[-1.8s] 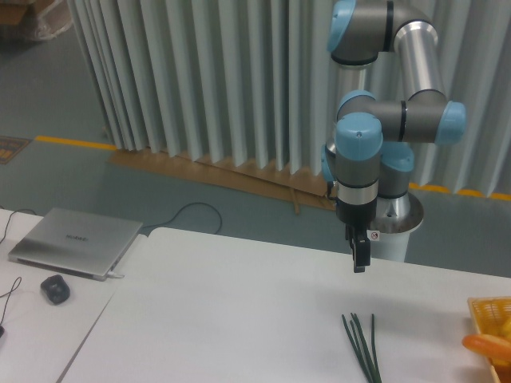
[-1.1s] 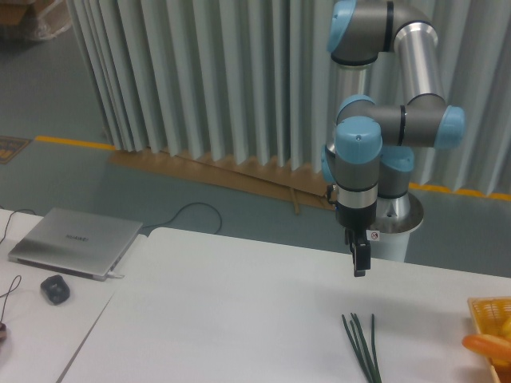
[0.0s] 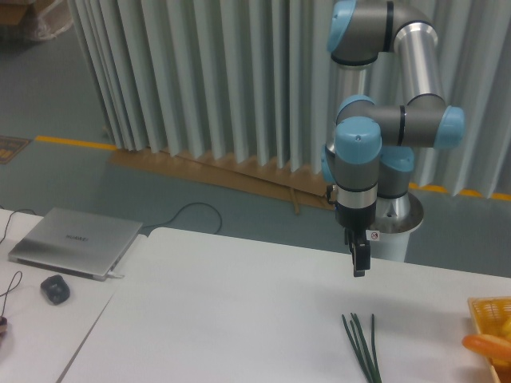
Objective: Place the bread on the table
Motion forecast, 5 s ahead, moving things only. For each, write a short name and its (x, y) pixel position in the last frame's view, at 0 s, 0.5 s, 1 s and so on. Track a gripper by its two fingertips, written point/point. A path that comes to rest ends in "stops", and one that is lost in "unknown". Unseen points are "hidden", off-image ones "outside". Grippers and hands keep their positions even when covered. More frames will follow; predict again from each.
robot gripper: (359, 275)/(353, 249) (371, 277)/(358, 248) (396, 282)/(378, 250) (406, 283)/(386, 251) (422, 284)/(399, 252) (440, 286)/(414, 254) (466, 291)/(435, 259) (481, 306)/(454, 275) (495, 322)/(472, 291) (509, 337)/(491, 307) (509, 349)/(497, 318)

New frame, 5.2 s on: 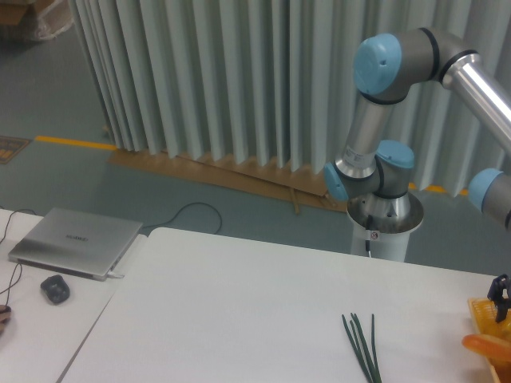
baguette bread: (490, 346) (490, 346) (490, 346) (490, 346) (490, 348) (489, 352) (489, 352) (490, 353) (491, 353) (488, 352) (472, 351)
robot gripper: (509, 353)/(499, 322) (509, 361)/(501, 329) (509, 363)/(508, 329) (509, 368)/(507, 336) (509, 372)/(504, 340) (509, 369)/(497, 335) (509, 373)/(499, 340) (509, 367)/(507, 348) (509, 365)/(508, 347) (506, 364)/(498, 345) (483, 361)/(470, 342)

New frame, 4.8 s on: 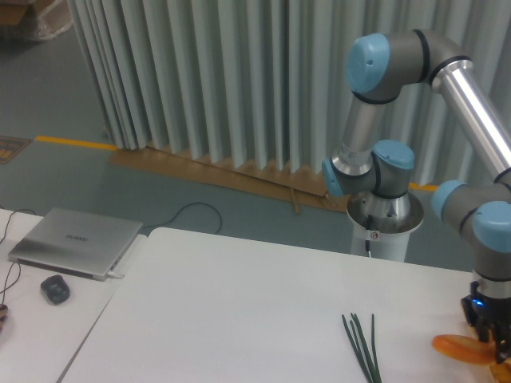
baguette bread: (484, 352) (447, 350) (410, 346) (370, 340) (331, 335) (312, 343) (304, 355) stops
robot gripper: (499, 362)/(486, 343) (451, 359)/(439, 340) (407, 354)/(395, 336) (367, 348)/(355, 330) (326, 342)/(316, 324) (315, 340)/(296, 319) (320, 340)/(292, 315) (337, 335)/(307, 310) (364, 327)/(338, 299) (391, 319)/(368, 288) (391, 313)/(374, 280)

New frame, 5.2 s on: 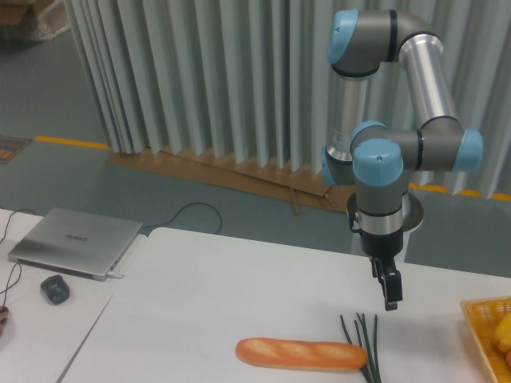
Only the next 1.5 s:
robot gripper: (390, 310)/(376, 277) (383, 284)/(373, 254) (374, 273)/(371, 245) (370, 271)/(369, 243)

